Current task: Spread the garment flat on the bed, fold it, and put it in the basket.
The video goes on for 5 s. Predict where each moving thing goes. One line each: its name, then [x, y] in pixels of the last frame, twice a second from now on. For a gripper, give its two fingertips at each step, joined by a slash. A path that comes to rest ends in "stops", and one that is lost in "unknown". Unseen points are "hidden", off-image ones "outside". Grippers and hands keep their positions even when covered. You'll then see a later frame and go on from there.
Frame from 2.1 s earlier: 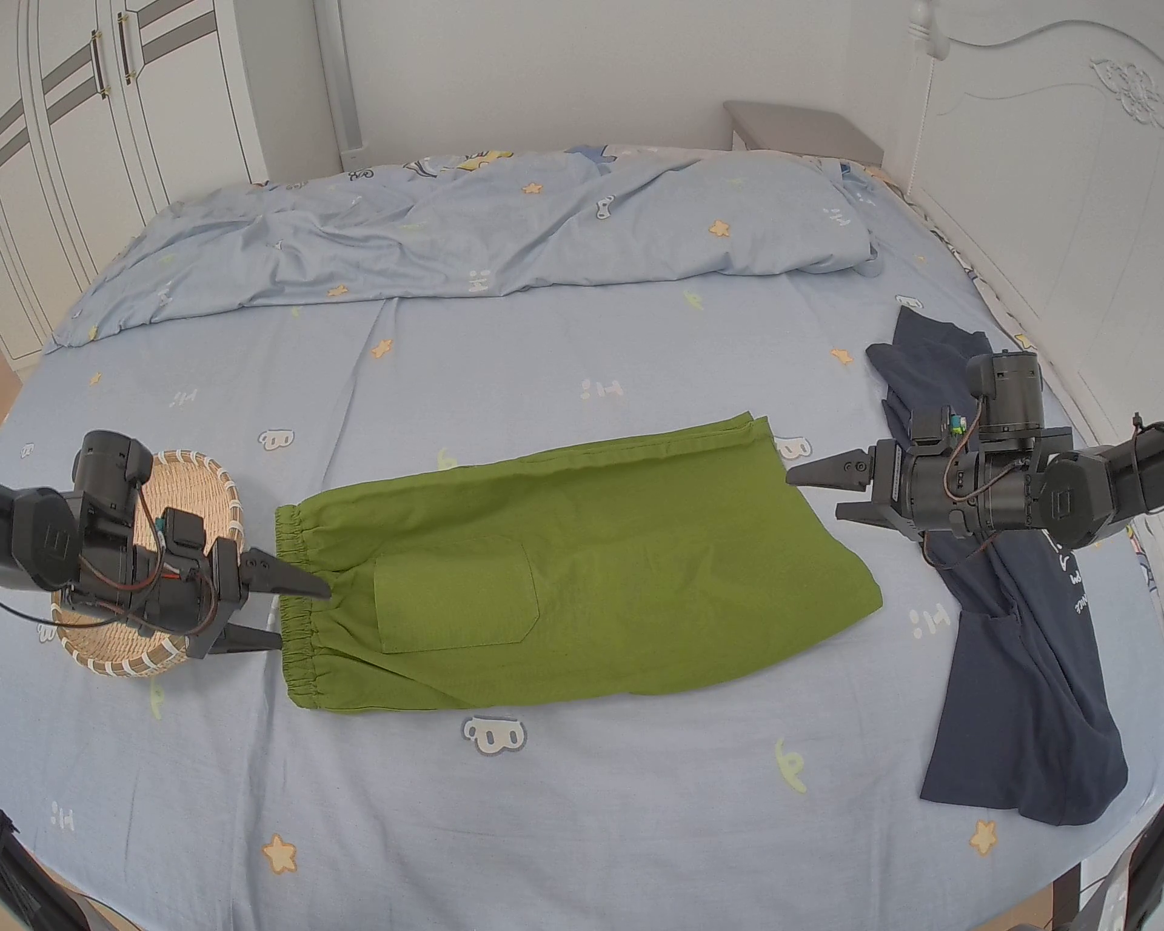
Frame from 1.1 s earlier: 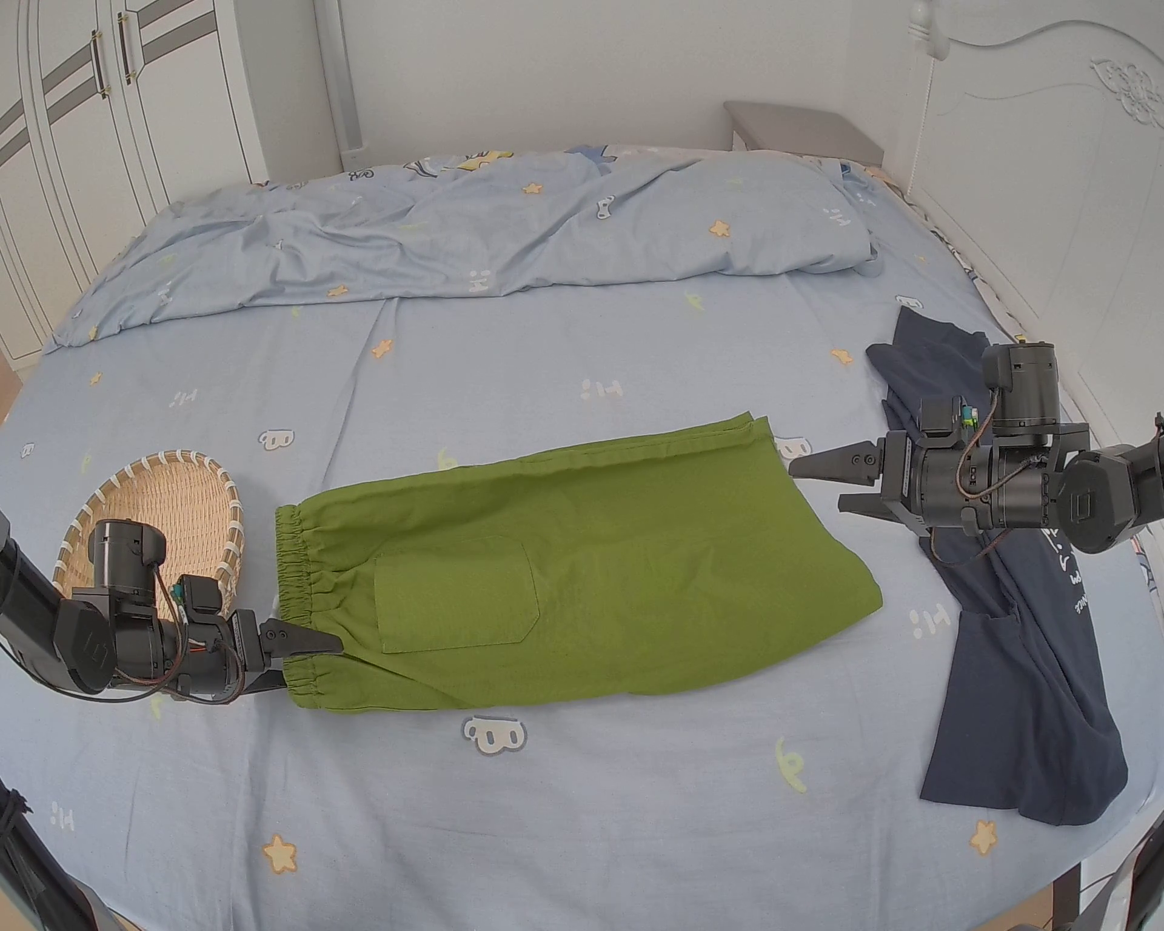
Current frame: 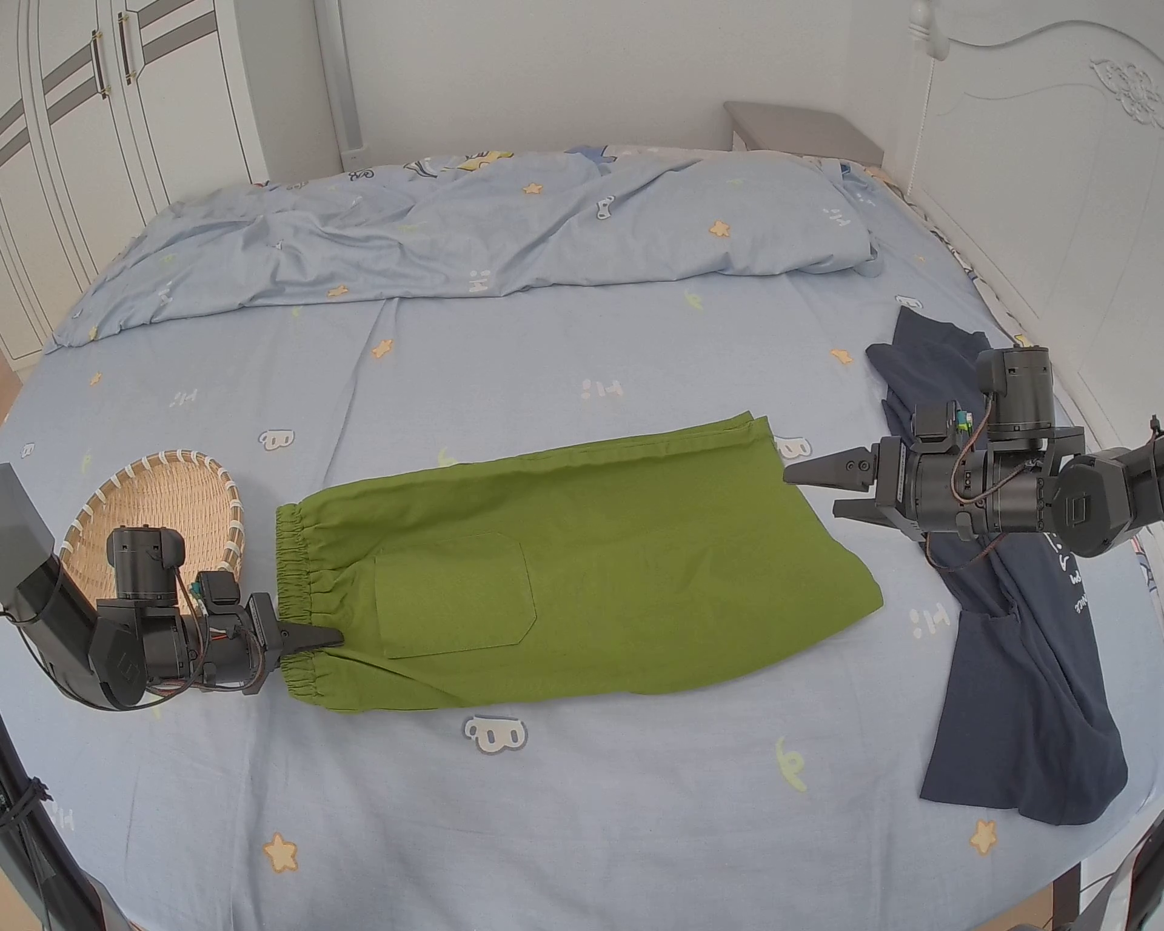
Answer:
green shorts: [580, 575] [577, 571] [573, 565] [573, 567] [572, 567] [574, 577] [579, 593] [577, 680] [573, 778] [565, 792] [544, 801]
robot's left gripper: [329, 637]/[333, 631] [319, 627]/[323, 620] [312, 614]/[317, 606] [312, 613]/[317, 606] [313, 614]/[318, 606] [313, 616]/[318, 608] [313, 633]/[317, 626] [283, 706]/[289, 701] [269, 794]/[275, 792] [269, 809]/[276, 807] [240, 799]/[247, 797]
robot's right gripper: [782, 476]/[829, 507] [800, 504]/[848, 532] [807, 540]/[853, 566] [780, 577]/[824, 607] [783, 580]/[818, 611] [815, 585]/[818, 588] [833, 580]/[836, 583] [857, 715]/[861, 716] [865, 825]/[868, 824] [851, 858]/[868, 850] [859, 793]/[904, 773]

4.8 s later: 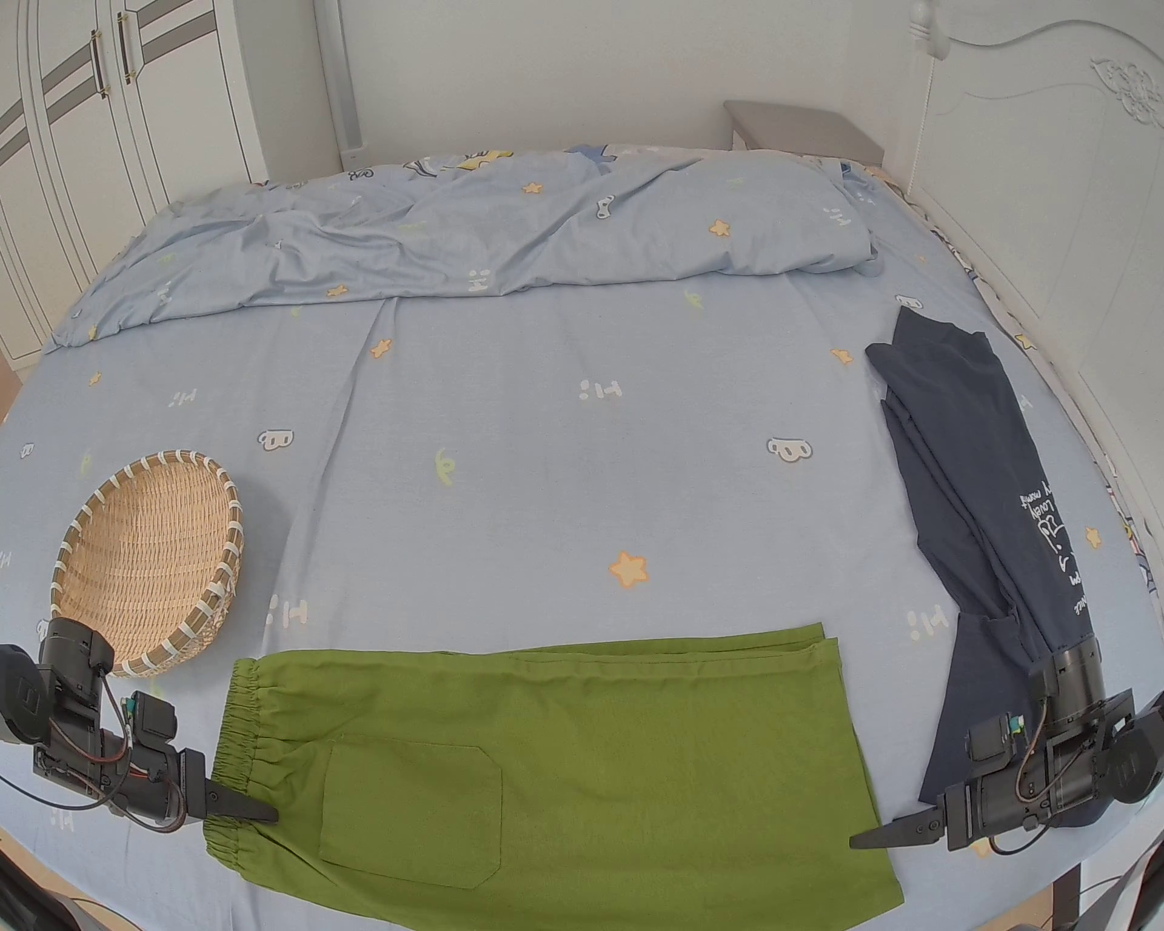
green shorts: [560, 800] [523, 799] [506, 785] [518, 775] [578, 775] [629, 793] [641, 799] [654, 805] stops
robot's left gripper: [262, 808]/[269, 807] [213, 779]/[221, 779] [185, 737]/[195, 738] [267, 724]/[280, 730] [450, 722]/[467, 730] [586, 766]/[604, 779] [662, 794]/[679, 808] [705, 813]/[737, 838] [732, 747]/[856, 816] [521, 778]/[622, 794] [465, 765]/[538, 757]
robot's right gripper: [847, 843]/[887, 826] [865, 730]/[910, 714] [872, 675]/[914, 658] [877, 668]/[919, 651] [886, 655]/[929, 642] [897, 642]/[939, 634] stops

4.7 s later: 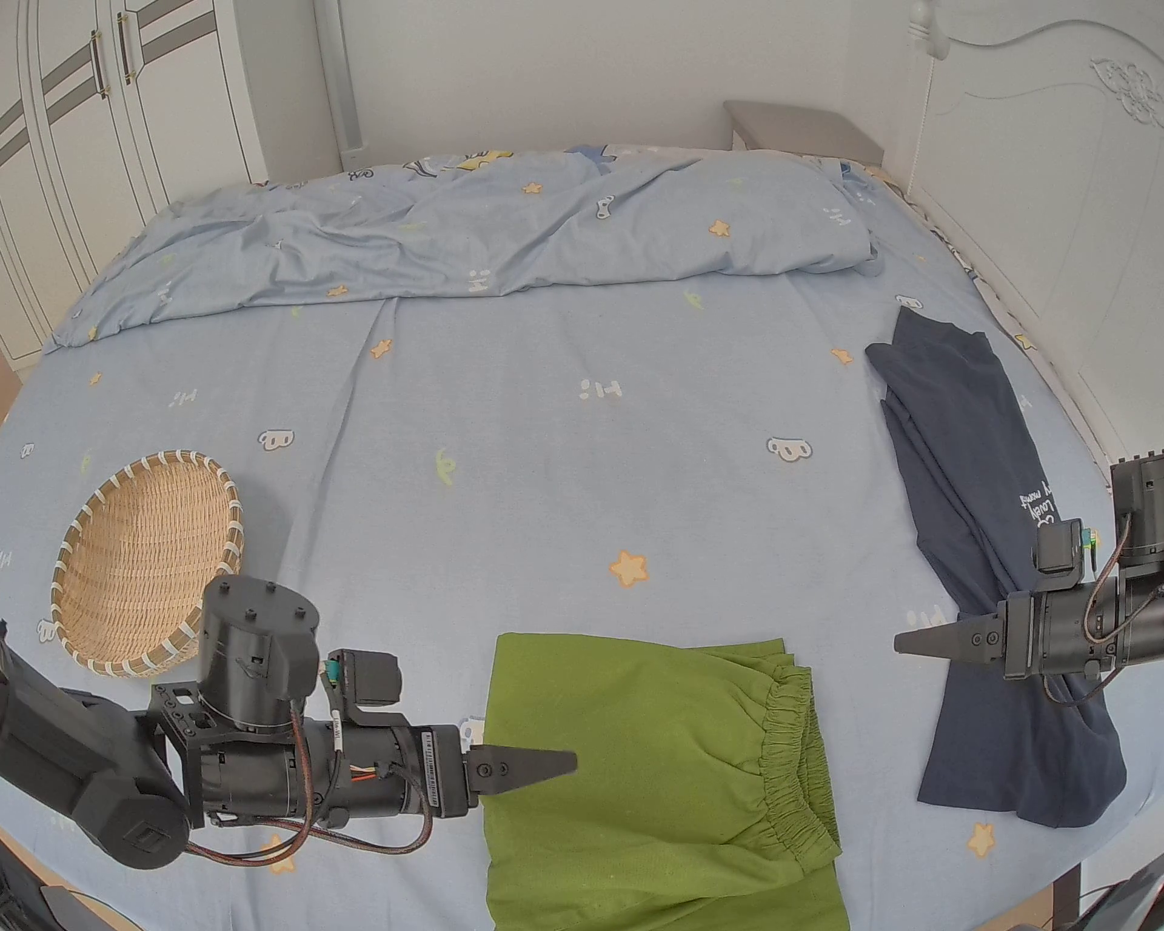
green shorts: [662, 807] [662, 807] [662, 807] [661, 807] [663, 806] [622, 790] [571, 770] [464, 687] [434, 667] [436, 670] [454, 663]
robot's left gripper: [483, 755]/[568, 755] [464, 787]/[537, 779] [511, 794]/[579, 778] [541, 832]/[605, 823] [558, 821]/[605, 814] [558, 806]/[563, 804] [506, 775]/[512, 774] [411, 649]/[416, 648] [394, 620]/[399, 618] [403, 633]/[409, 632] [433, 652]/[439, 653]
robot's right gripper: [892, 643]/[936, 636] [891, 650]/[935, 640] [891, 651]/[934, 641] [889, 647]/[932, 637] [885, 653]/[928, 642] [890, 642]/[933, 633] [900, 607]/[942, 606] [896, 594]/[944, 599] stops

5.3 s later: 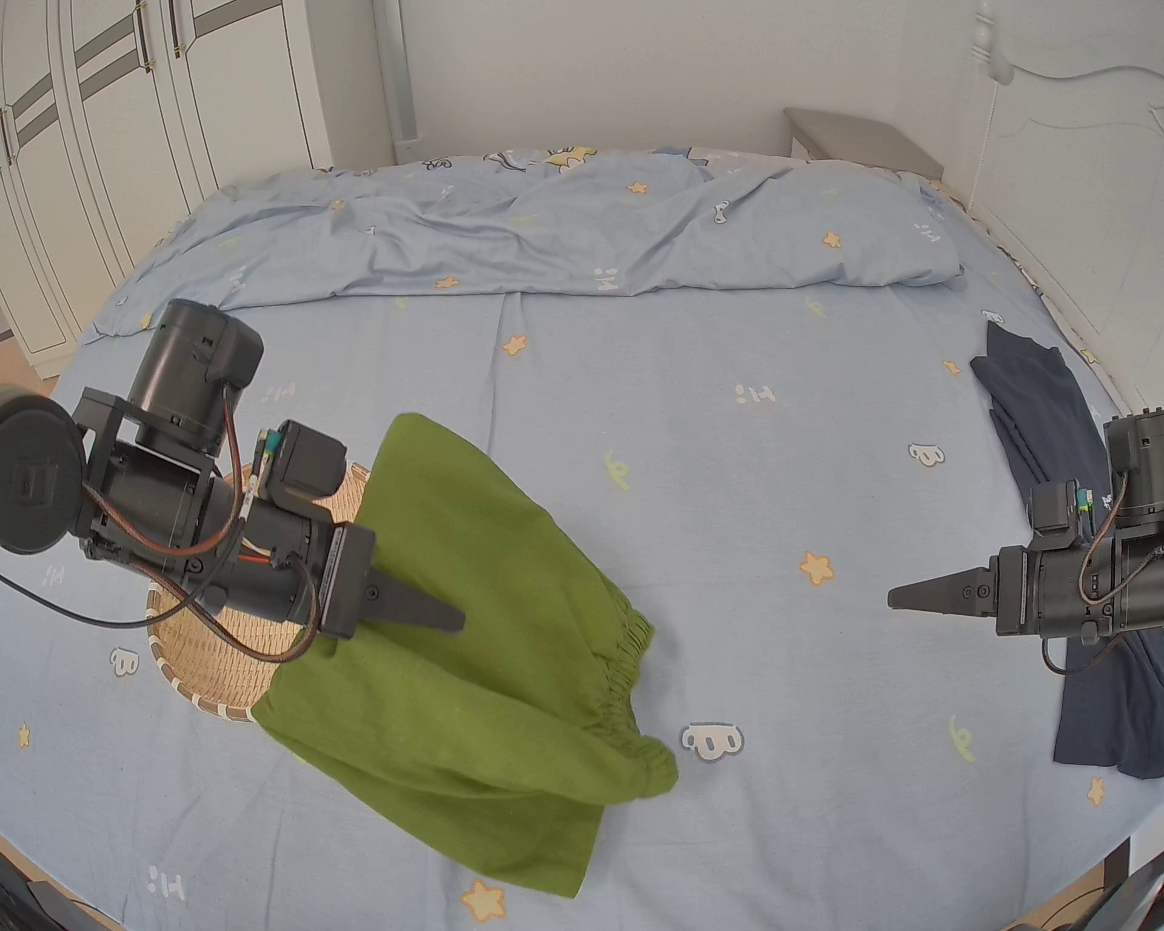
green shorts: [467, 656] [442, 556] [387, 554] [333, 552] [300, 556] [298, 569] stops
robot's left gripper: [449, 607]/[455, 607] [414, 460]/[421, 460] [275, 384]/[280, 382] [222, 462]/[227, 459] [214, 562]/[219, 560] [239, 616]/[245, 615] [206, 618]/[272, 603] [142, 558]/[217, 540] [51, 612]/[128, 594] [6, 759]/[50, 746] [49, 777]/[120, 813]
robot's right gripper: [887, 599]/[937, 602] [887, 598]/[937, 601] [886, 599]/[937, 602] [882, 604]/[933, 605] [880, 610]/[930, 609] [881, 608]/[932, 607] [881, 608]/[932, 607] [896, 601]/[947, 600] [1003, 730]/[1045, 681] [1029, 861]/[1075, 785] [1087, 785]/[1138, 739]

